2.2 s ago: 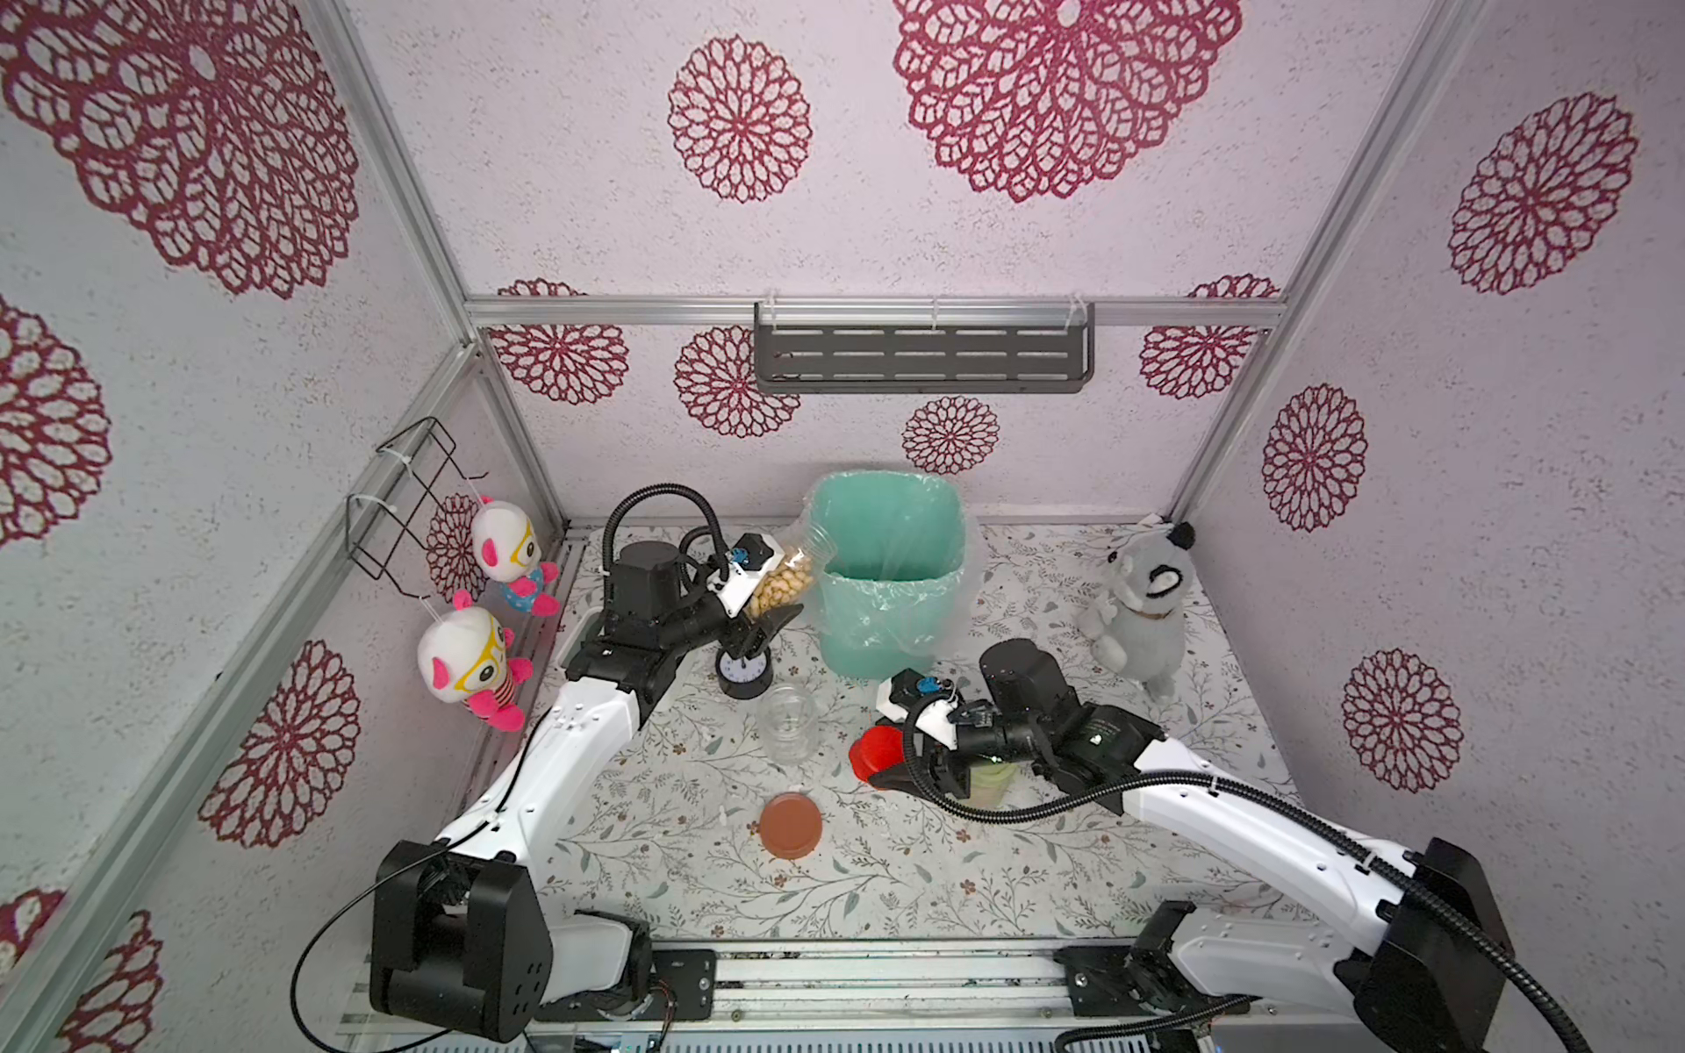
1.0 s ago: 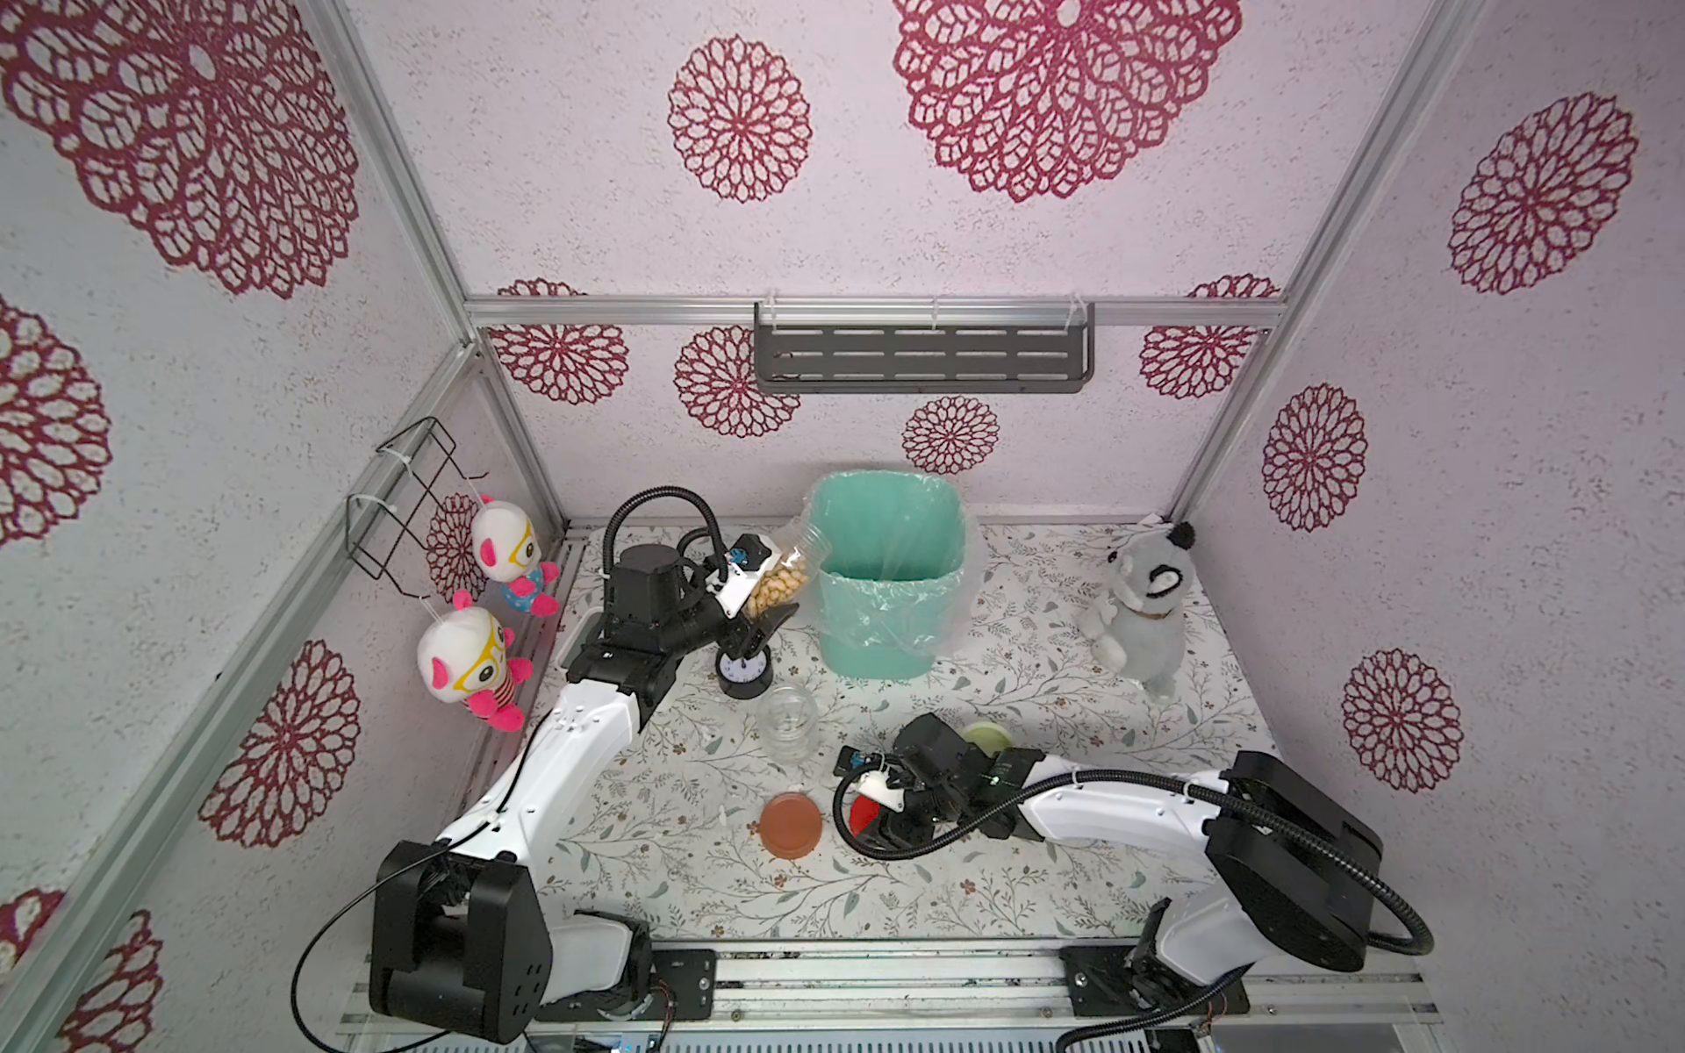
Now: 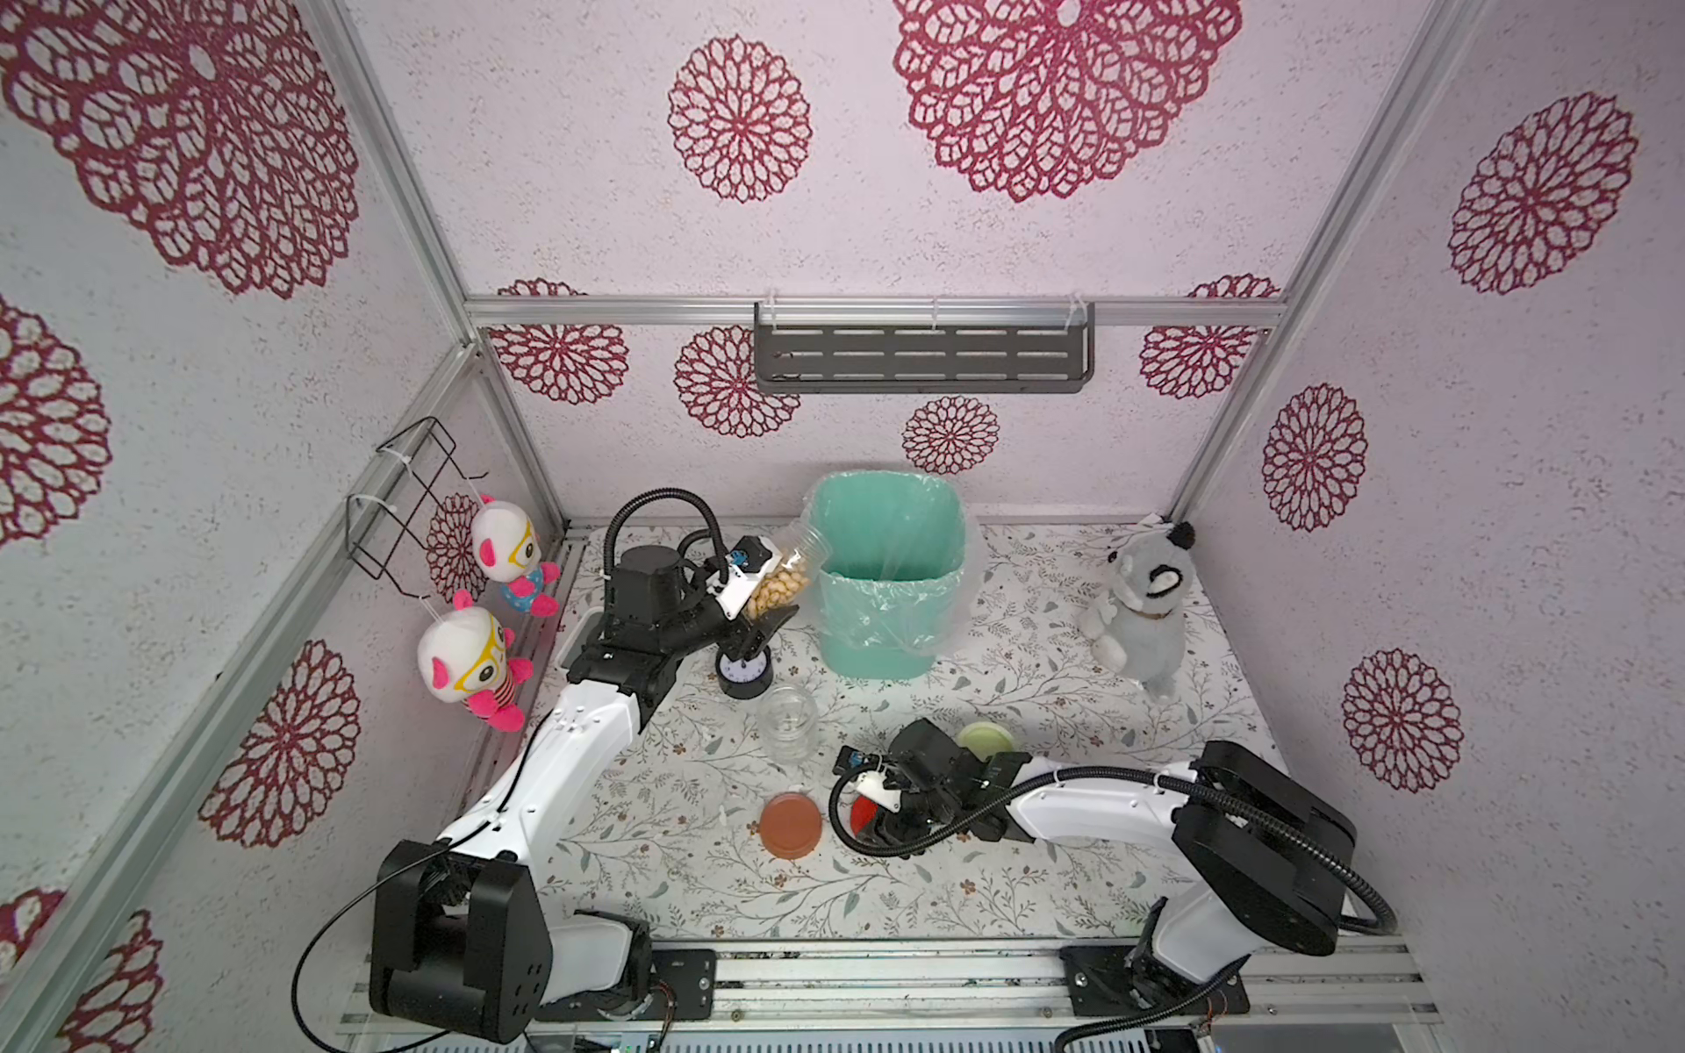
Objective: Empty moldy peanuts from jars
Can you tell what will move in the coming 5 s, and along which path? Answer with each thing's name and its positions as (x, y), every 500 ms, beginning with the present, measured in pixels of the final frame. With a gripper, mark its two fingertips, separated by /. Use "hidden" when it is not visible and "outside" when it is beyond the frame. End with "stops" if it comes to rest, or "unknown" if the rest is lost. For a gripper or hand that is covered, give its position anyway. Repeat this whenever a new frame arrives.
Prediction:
clear lidless jar: (787, 574) (786, 574) (780, 574) (771, 551) (771, 522) (796, 519) (827, 522) (849, 521) (858, 518) (864, 522) (870, 524)
robot's left gripper: (761, 571)/(794, 609) (761, 571)/(794, 609) (756, 570)/(790, 608) (747, 545)/(779, 588) (741, 506)/(769, 556) (765, 508)/(781, 561) (794, 491)/(799, 546) (800, 485)/(794, 539) (808, 468)/(797, 520) stops
robot's right gripper: (861, 838)/(876, 795) (854, 848)/(877, 783) (834, 778)/(868, 714) (862, 683)/(915, 638) (915, 608)/(972, 583) (920, 596)/(970, 576) (907, 615)/(952, 593) (905, 635)/(947, 612) stops

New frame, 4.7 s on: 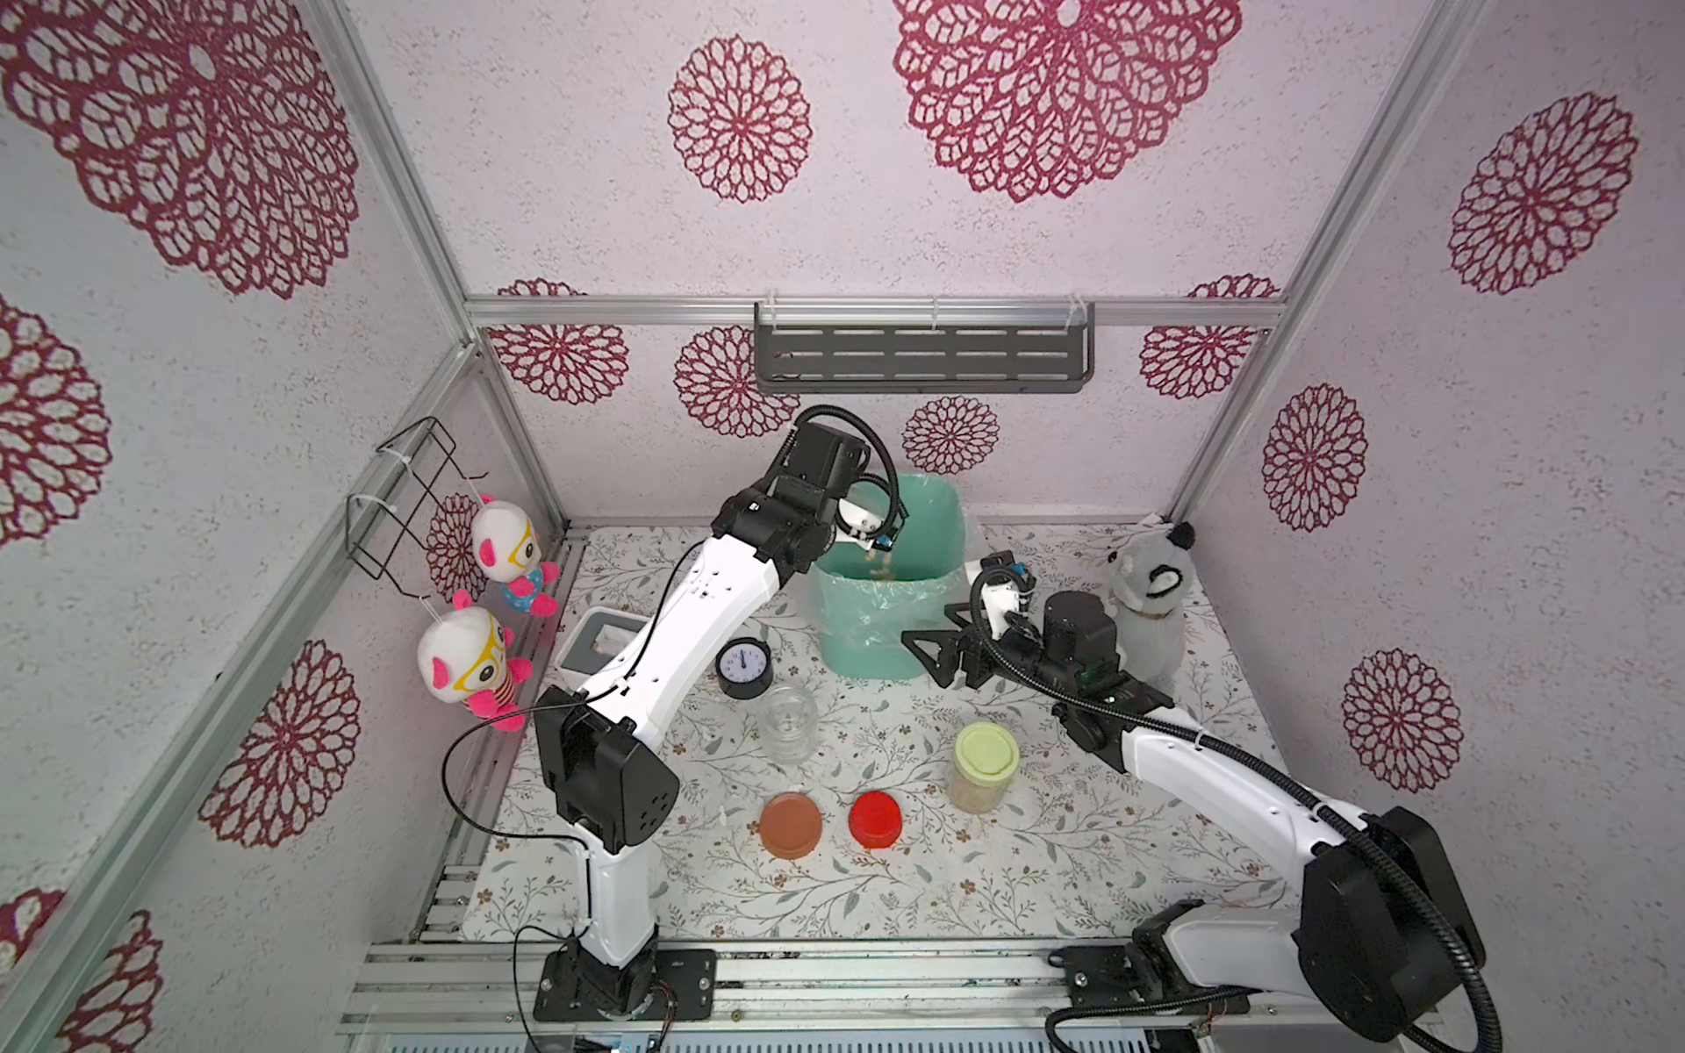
clear lidless jar: (866, 524) (872, 523) (877, 516) (867, 534) (856, 552) (850, 563) (853, 569) (858, 574) stops
robot's left gripper: (810, 467)/(791, 515) (812, 467)/(787, 514) (825, 460)/(808, 509) (799, 457)/(810, 513) (807, 526)/(823, 582) (820, 546)/(834, 603) (830, 552)/(842, 610) (833, 556)/(844, 613) (831, 556)/(843, 612) (828, 544)/(845, 619) (805, 567)/(828, 638)
robot's right gripper: (904, 636)/(944, 611) (904, 641)/(945, 615) (906, 639)/(946, 612) (910, 608)/(944, 575) (909, 563)/(931, 539) (895, 560)/(912, 546) (889, 558)/(901, 548) (878, 562)/(886, 555) (879, 562)/(882, 559) (883, 561)/(885, 560) (910, 566)/(911, 565)

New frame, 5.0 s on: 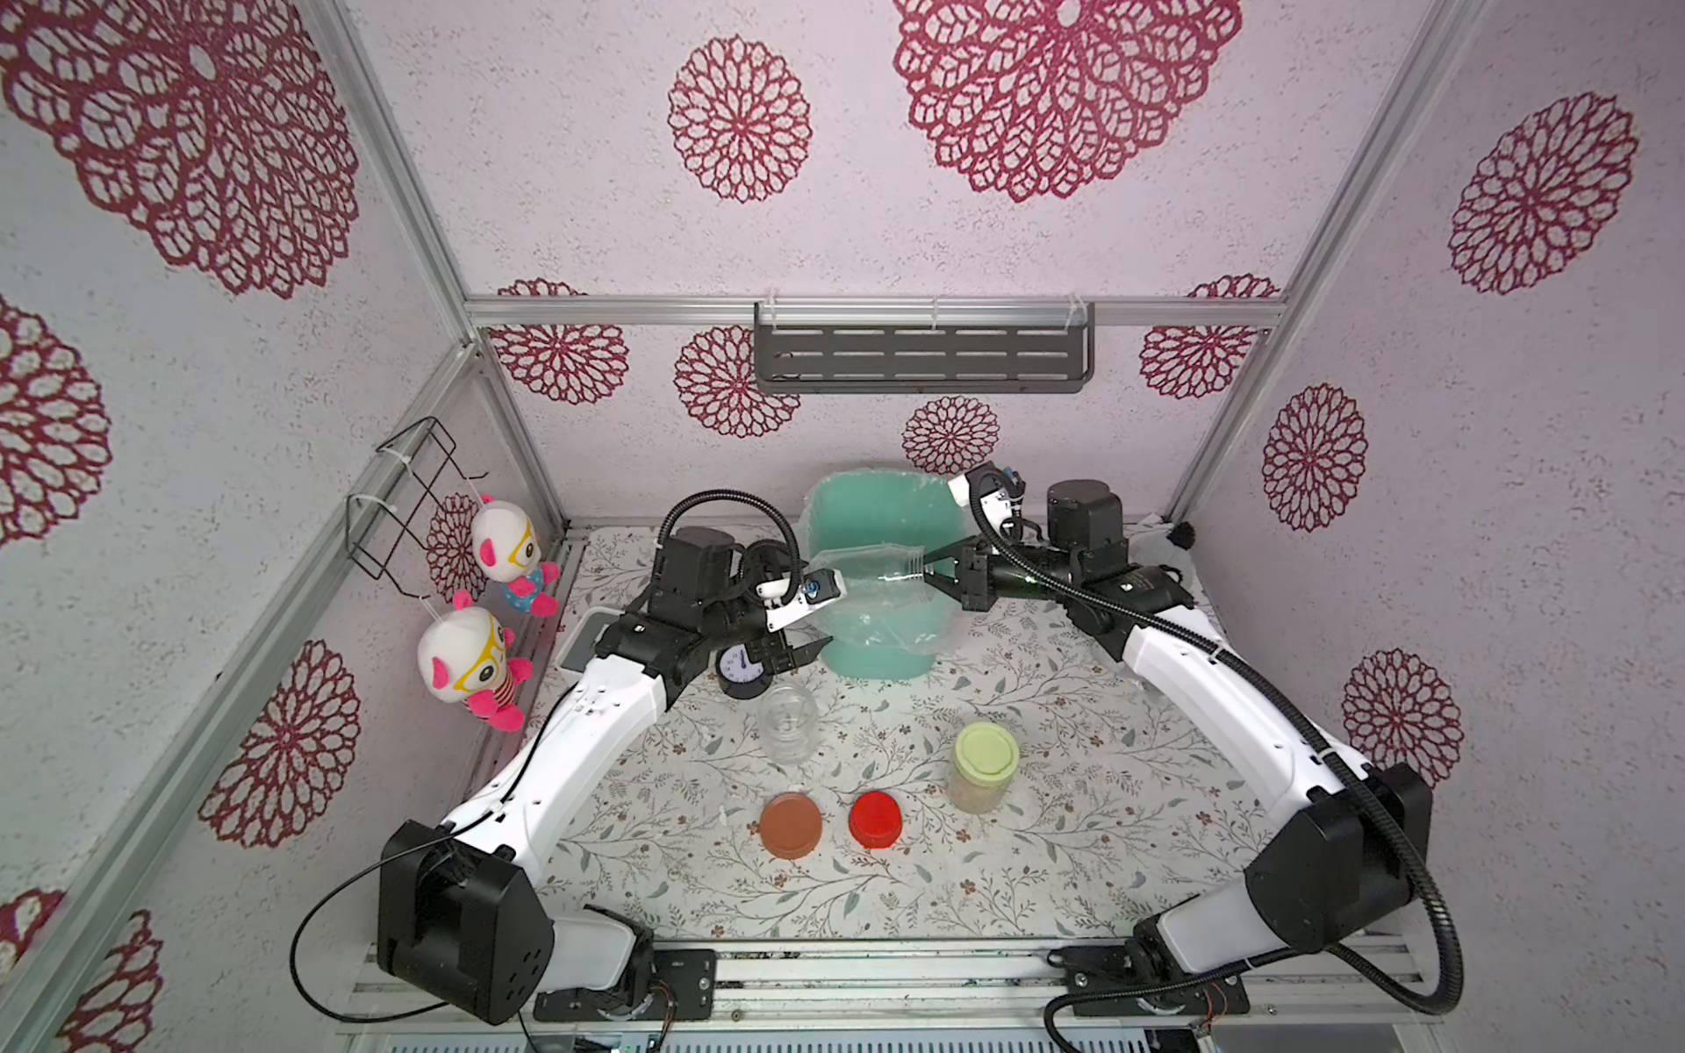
clear lidless jar: (871, 574) (897, 620) (914, 692) (895, 716) (886, 714) (879, 704) stops
robot's left gripper: (805, 567)/(828, 638) (758, 558)/(801, 618) (738, 549)/(787, 605) (725, 561)/(777, 611) (706, 557)/(763, 605) (705, 558)/(762, 605) (705, 558)/(762, 605) (713, 558)/(768, 607) (772, 575)/(817, 634) (824, 610)/(858, 673) (833, 620)/(866, 683)
robot's right gripper: (910, 566)/(911, 565) (946, 593)/(948, 590) (940, 664)/(943, 660) (911, 687)/(913, 684) (901, 688)/(904, 684) (890, 684)/(895, 677) (878, 693)/(893, 673) (877, 687)/(921, 643) (933, 709)/(994, 668) (967, 752)/(1032, 724) (957, 759)/(1022, 734)

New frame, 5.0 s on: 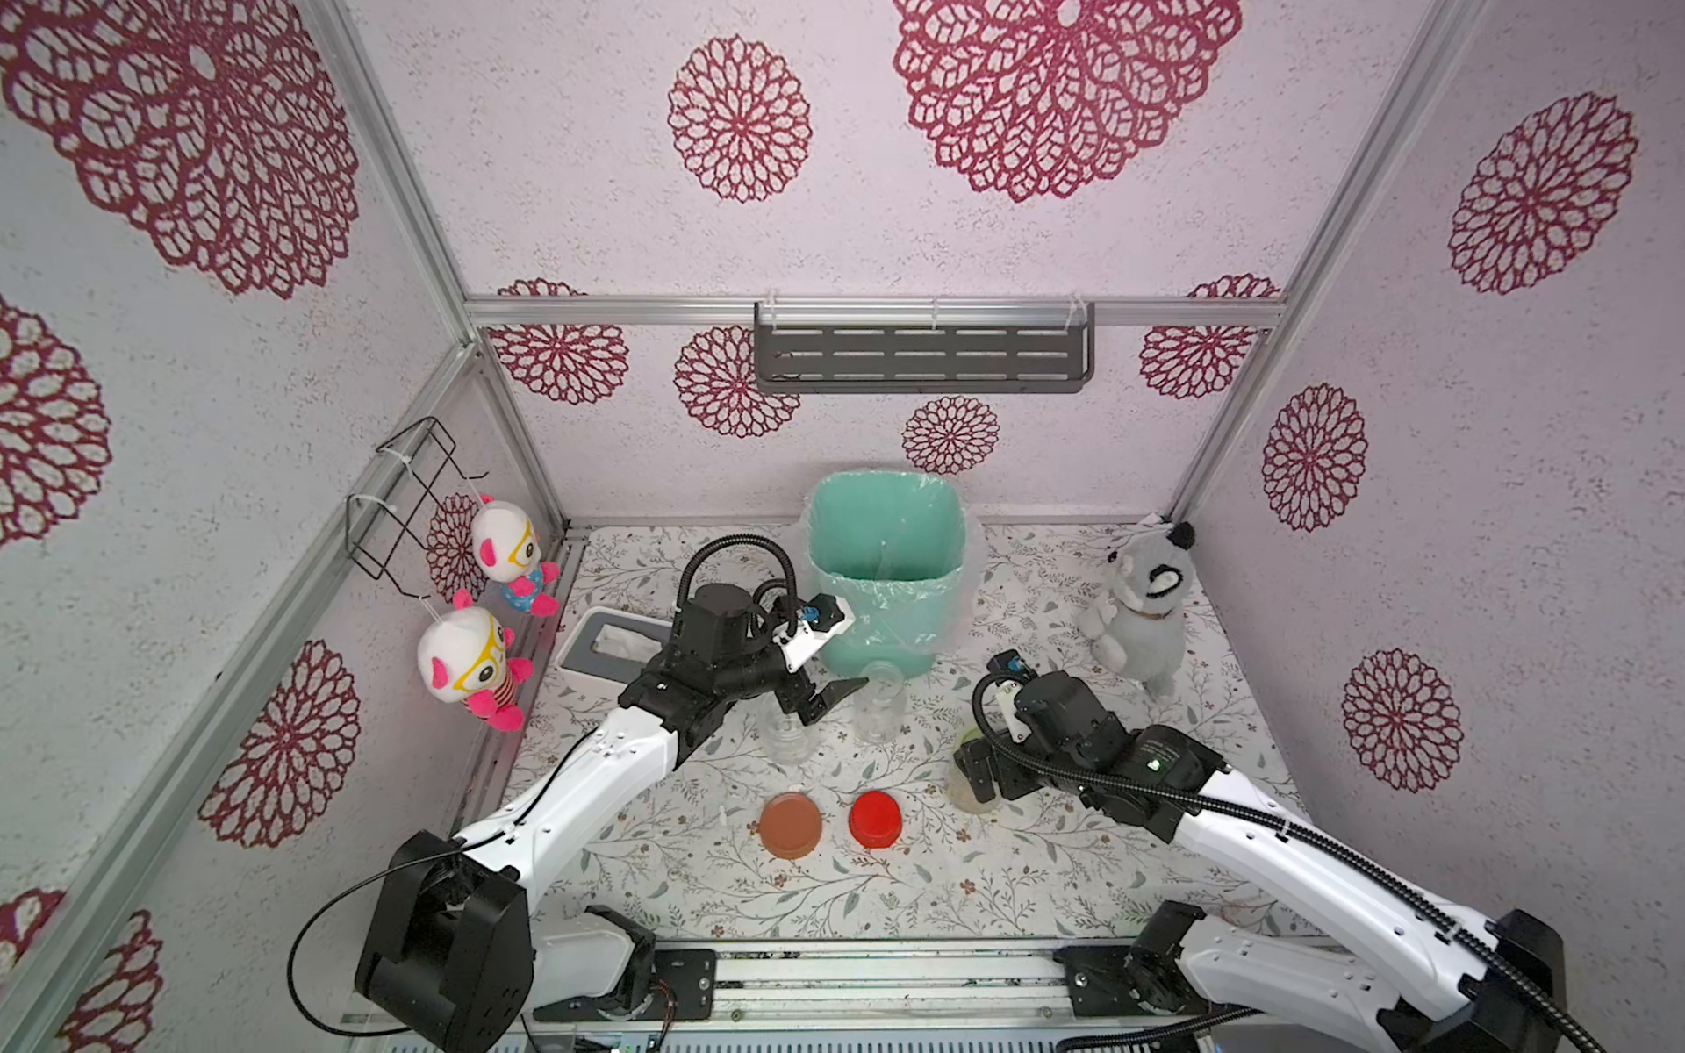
peanut jar with green lid: (982, 766) (982, 766) (982, 766) (982, 766) (986, 746) (992, 721) (980, 667) (940, 601) (909, 585) (900, 577) (898, 576)
robot's left gripper: (833, 620)/(866, 683) (832, 619)/(864, 682) (832, 618)/(864, 682) (832, 619)/(864, 682) (832, 619)/(864, 682) (836, 622)/(866, 687) (853, 606)/(880, 674) (869, 592)/(895, 660) (873, 582)/(904, 649) (871, 562)/(907, 629) (875, 555)/(912, 623)
robot's right gripper: (957, 759)/(1022, 734) (951, 765)/(1014, 741) (954, 776)/(1011, 753) (950, 773)/(1009, 749) (953, 772)/(1005, 749) (971, 737)/(1024, 721) (977, 663)/(1023, 642) (929, 594)/(964, 570) (910, 582)/(939, 564) (903, 572)/(927, 558) (900, 570)/(919, 558)

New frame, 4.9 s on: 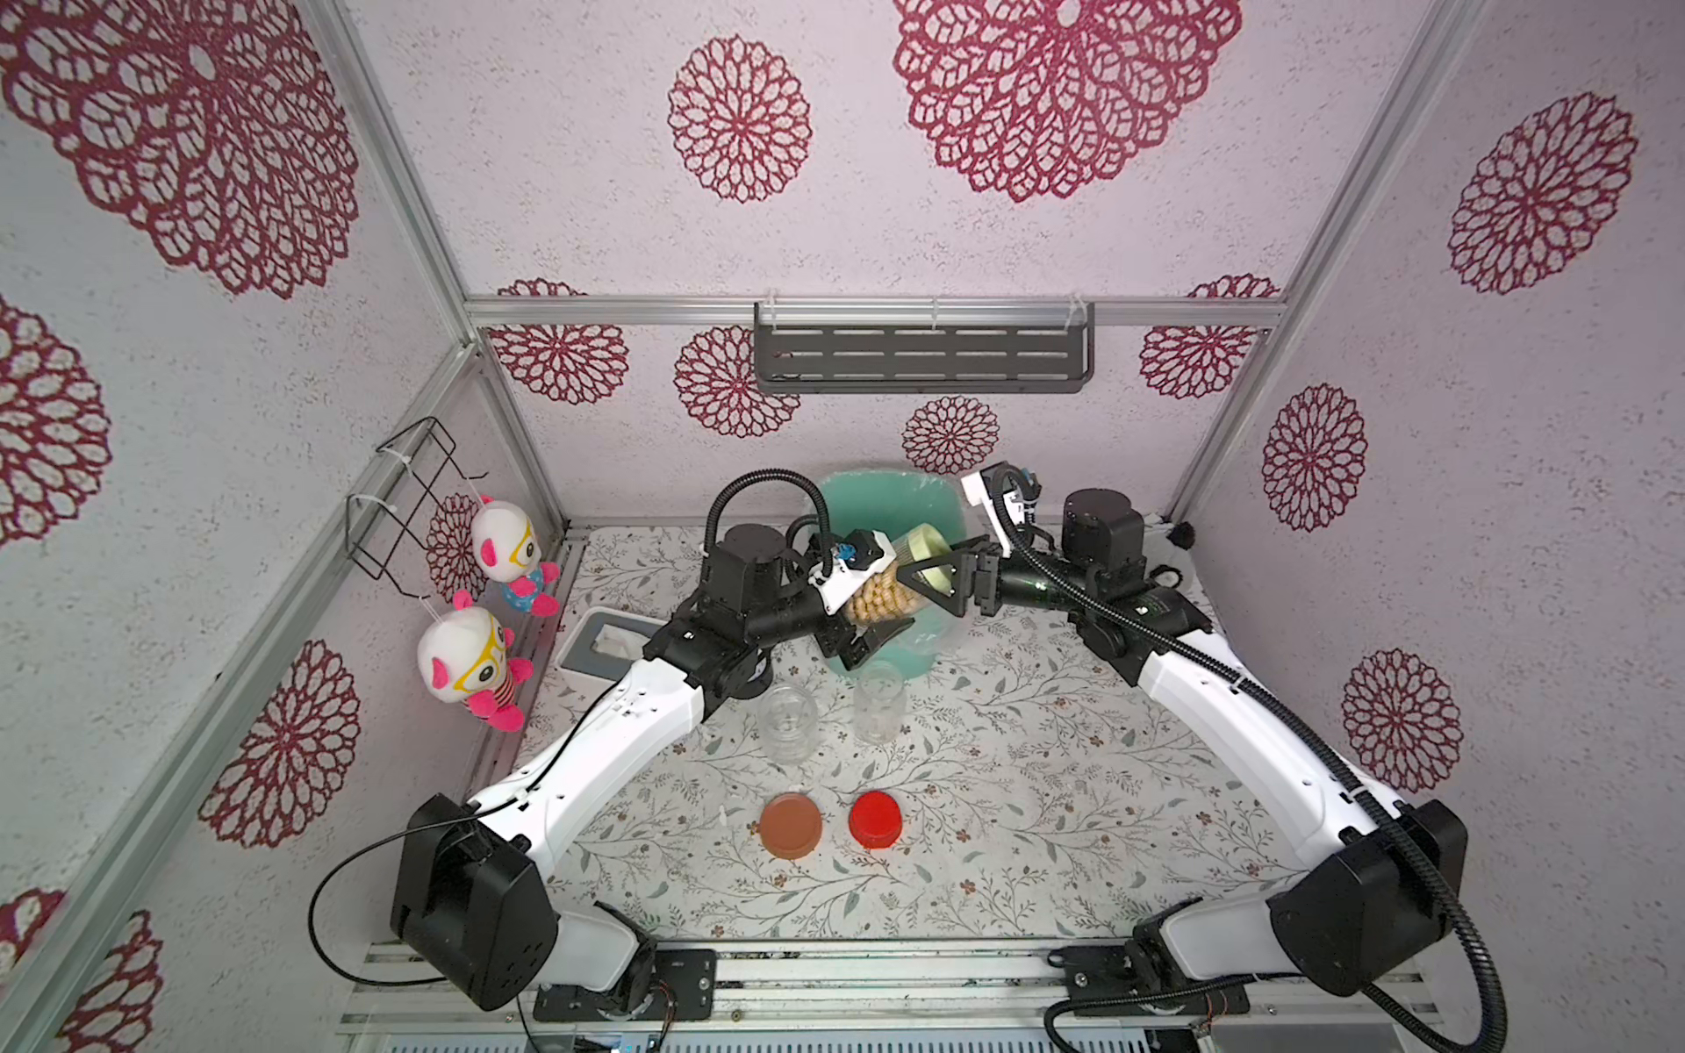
peanut jar with green lid: (898, 577) (898, 574) (898, 574) (898, 577) (890, 592) (877, 598) (874, 595) (872, 597) (868, 603) (872, 618) (872, 628)
robot's left gripper: (875, 556)/(912, 623) (877, 559)/(910, 620) (879, 562)/(910, 618) (880, 565)/(911, 620) (871, 579)/(901, 633) (858, 585)/(888, 637) (859, 579)/(890, 633) (856, 580)/(886, 633) (852, 586)/(880, 640) (860, 604)/(880, 662) (862, 616)/(879, 674)
robot's right gripper: (900, 571)/(920, 559) (900, 568)/(919, 555) (898, 568)/(917, 556) (898, 569)/(917, 558) (899, 572)/(927, 558) (902, 570)/(930, 556) (899, 570)/(928, 559) (896, 569)/(918, 560) (894, 581)/(913, 567) (907, 622)/(915, 579) (915, 642)/(914, 585)

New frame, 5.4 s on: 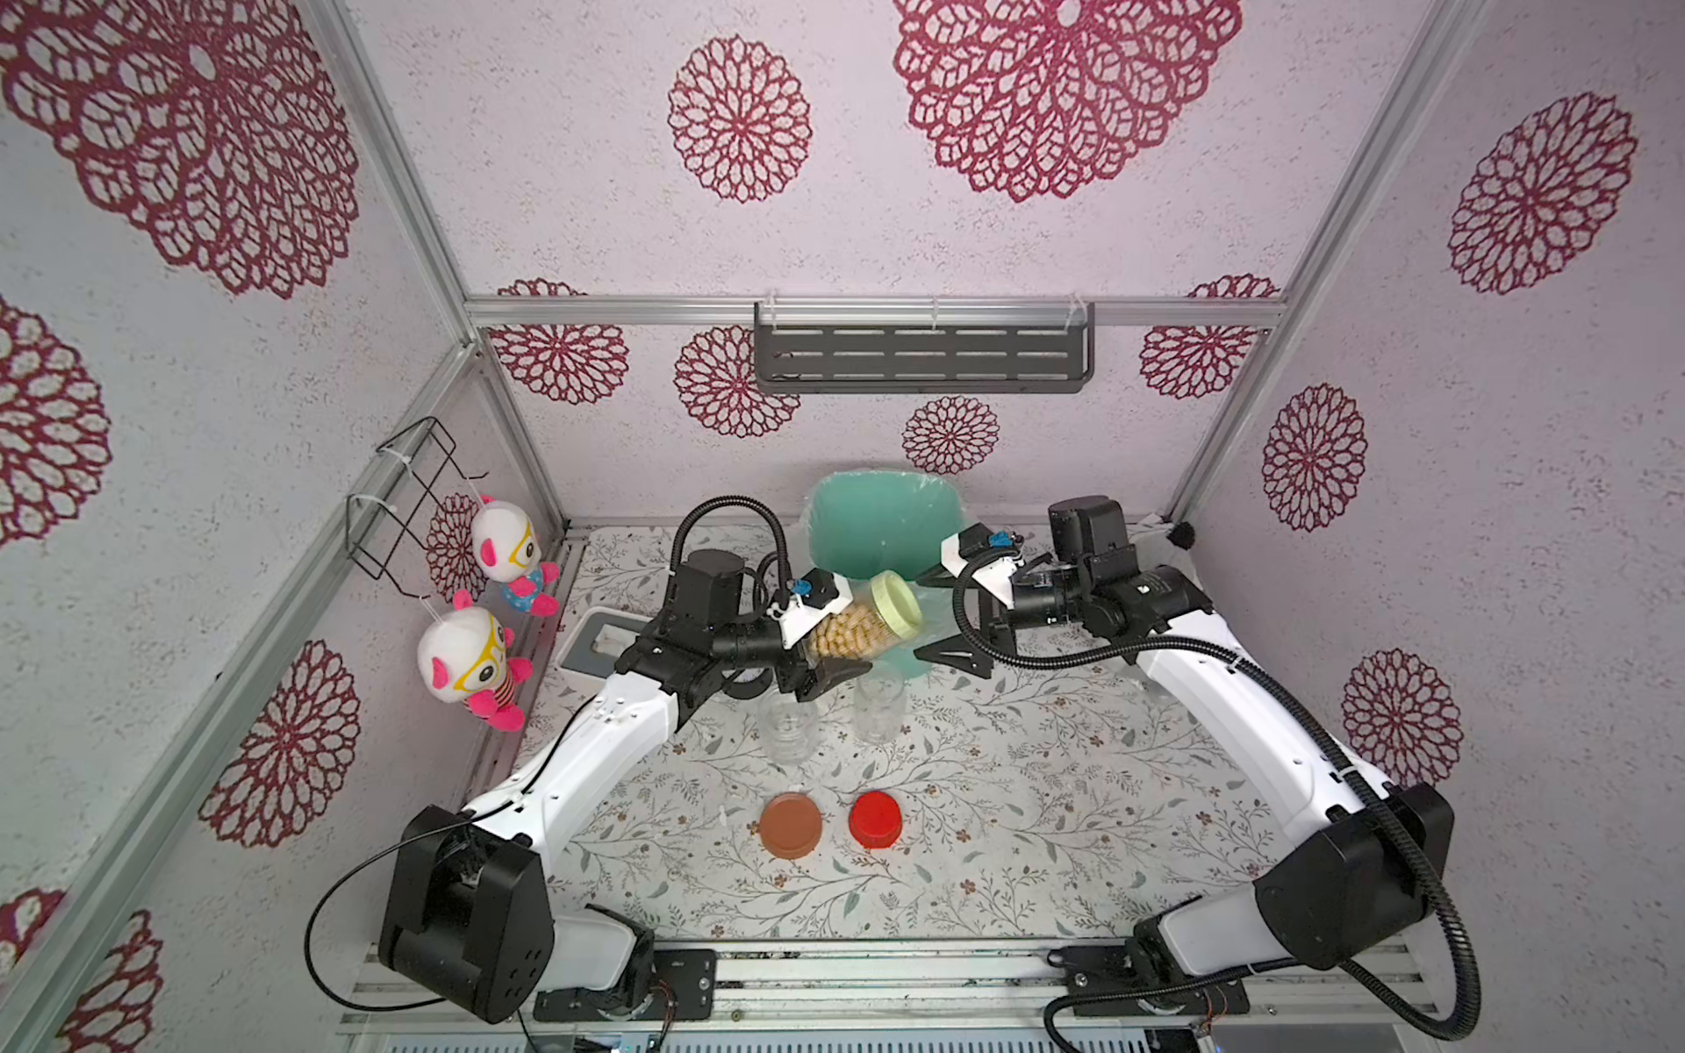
robot's left gripper: (851, 610)/(869, 666) (837, 601)/(861, 656) (827, 586)/(856, 641) (826, 587)/(855, 643) (826, 586)/(855, 642) (826, 586)/(855, 642) (826, 588)/(854, 643) (826, 588)/(854, 644) (831, 599)/(857, 656) (848, 614)/(864, 675) (852, 615)/(867, 677)
robot's right gripper: (917, 652)/(918, 583) (921, 584)/(950, 544) (910, 554)/(948, 559) (871, 567)/(911, 574) (865, 567)/(906, 574) (873, 559)/(914, 564) (863, 570)/(901, 575) (859, 579)/(891, 580) (870, 601)/(895, 586) (897, 645)/(902, 593) (904, 651)/(900, 588)

